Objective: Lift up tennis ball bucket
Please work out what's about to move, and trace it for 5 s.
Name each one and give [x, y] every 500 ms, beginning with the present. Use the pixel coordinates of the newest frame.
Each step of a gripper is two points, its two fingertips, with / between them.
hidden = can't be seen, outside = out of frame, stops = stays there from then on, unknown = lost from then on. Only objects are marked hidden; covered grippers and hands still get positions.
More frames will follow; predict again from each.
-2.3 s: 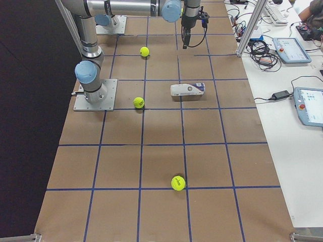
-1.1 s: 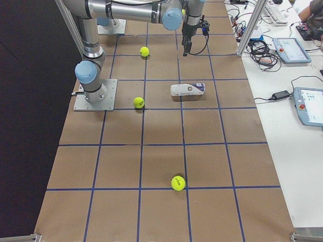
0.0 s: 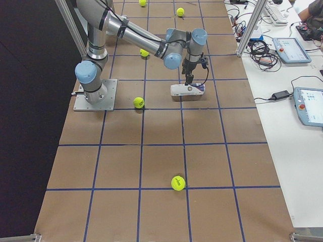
white tennis ball can: [188, 90] [188, 90] [188, 90] [189, 90] [190, 82] [192, 70] [195, 57] [196, 51] stops
left gripper: [187, 85]/[187, 79] [191, 92]/[190, 86] [192, 95]/[191, 89] [193, 95]/[192, 90] [195, 85]/[192, 81] [198, 69]/[193, 66] [201, 53]/[194, 51] [203, 45]/[194, 44] stops

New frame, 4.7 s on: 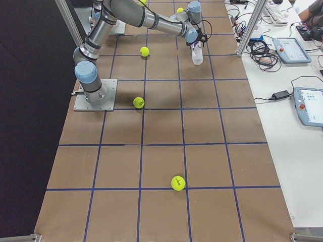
white tennis ball can: [197, 52] [198, 52] [200, 51] [201, 51] [202, 51] [202, 46] [201, 41] [200, 35] [199, 29] [197, 29] [196, 33]
left gripper: [202, 46]/[192, 45] [205, 44]/[193, 42] [207, 41]/[195, 39] [206, 40]/[194, 37] [190, 46]/[187, 41] [186, 47]/[184, 41] stops
right gripper: outside outside outside outside [200, 39]/[199, 35] [200, 33]/[199, 30] [199, 26]/[199, 23] [199, 21]/[199, 18] [199, 17]/[198, 14] [198, 17]/[198, 14] [198, 20]/[197, 17]

